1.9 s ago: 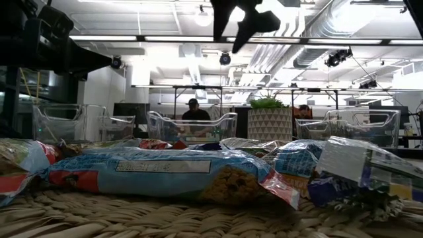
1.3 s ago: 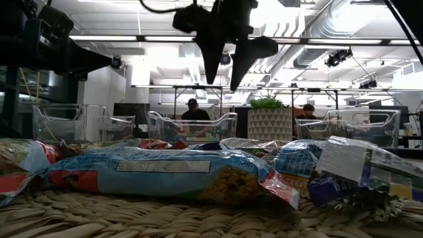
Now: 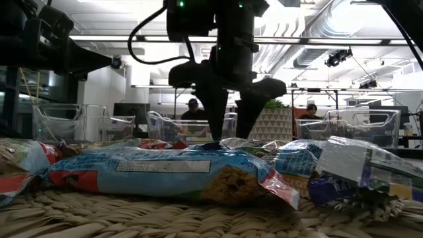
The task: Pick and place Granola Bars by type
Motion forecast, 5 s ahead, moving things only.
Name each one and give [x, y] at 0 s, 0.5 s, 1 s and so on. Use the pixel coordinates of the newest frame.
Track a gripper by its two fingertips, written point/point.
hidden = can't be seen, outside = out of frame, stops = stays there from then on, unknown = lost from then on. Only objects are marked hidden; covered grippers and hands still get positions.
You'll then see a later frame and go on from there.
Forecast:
silver-wrapped granola bar: [243, 145] [243, 145] [243, 145] [243, 145] [242, 145] [241, 144] [229, 130] [180, 63] hidden hidden hidden
robot's right gripper: [221, 142]/[243, 141] [221, 148]/[244, 148] [221, 148]/[242, 147] [222, 154]/[243, 154] [225, 154]/[240, 154] [227, 154]/[234, 155] [220, 148]/[224, 149] [170, 80]/[173, 82] outside outside outside

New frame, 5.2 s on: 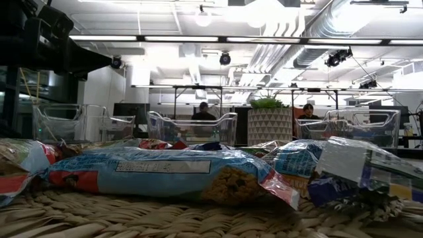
silver-wrapped granola bar: hidden hidden [313, 31] [328, 79] [340, 118] hidden hidden hidden hidden hidden hidden
robot's right gripper: outside outside [310, 32]/[313, 32] [330, 87]/[332, 86] [334, 118]/[337, 118] [331, 120]/[342, 119] [314, 104]/[327, 106] [283, 34]/[291, 43] outside outside outside

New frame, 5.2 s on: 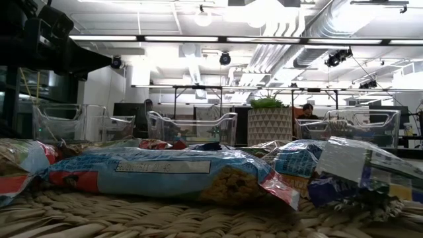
light blue and red granola bar: [137, 147] [137, 147] [137, 147] [137, 147] [137, 147] [137, 147] [137, 147] [134, 147] [127, 147] [128, 147] [131, 147]
robot's right gripper: outside [257, 11]/[238, 21] [292, 76]/[265, 85] [303, 129]/[272, 129] [285, 134]/[254, 131] [230, 113]/[219, 113] [205, 130]/[216, 139] [200, 162]/[214, 166] [206, 173]/[212, 174] [202, 136]/[207, 140] outside/[168, 8]

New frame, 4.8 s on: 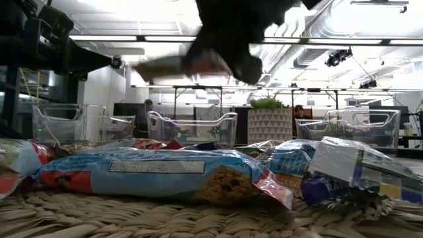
green and red granola bar: [182, 67] hidden hidden hidden hidden [184, 45] [182, 98] [193, 111] [199, 117] stops
robot's right gripper: [183, 64]/[186, 72] outside outside outside outside [178, 47]/[181, 51] [178, 97]/[181, 99] [189, 113]/[193, 115] [198, 119]/[202, 120] [195, 119]/[200, 120] [192, 118]/[197, 120]

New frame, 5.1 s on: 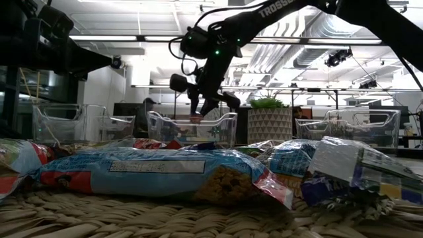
robot's right gripper: [192, 118]/[196, 120] [187, 117]/[200, 120] [157, 81]/[167, 87] [143, 43]/[145, 59] outside/[171, 17] [200, 32]/[200, 49] [161, 26]/[169, 47] [116, 69]/[133, 85] [111, 113]/[132, 121] [113, 156]/[134, 156] [114, 168]/[133, 165]

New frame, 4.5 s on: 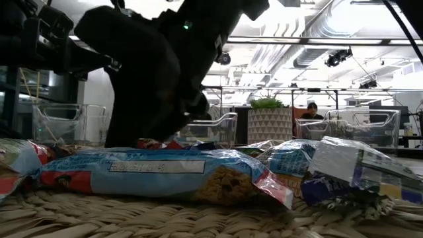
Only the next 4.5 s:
light blue and red granola bar: [133, 147] [137, 147] [140, 147] [128, 95] [137, 3] [164, 28] [190, 52] [187, 89] [200, 107] [203, 117]
robot's right gripper: [113, 156]/[134, 156] [114, 168]/[133, 165] [122, 168]/[127, 167] [111, 102]/[114, 104] [120, 4]/[122, 8] [156, 14]/[158, 17] [185, 54]/[186, 55] [183, 92]/[185, 93] [198, 110]/[200, 111] [202, 112]/[205, 113]

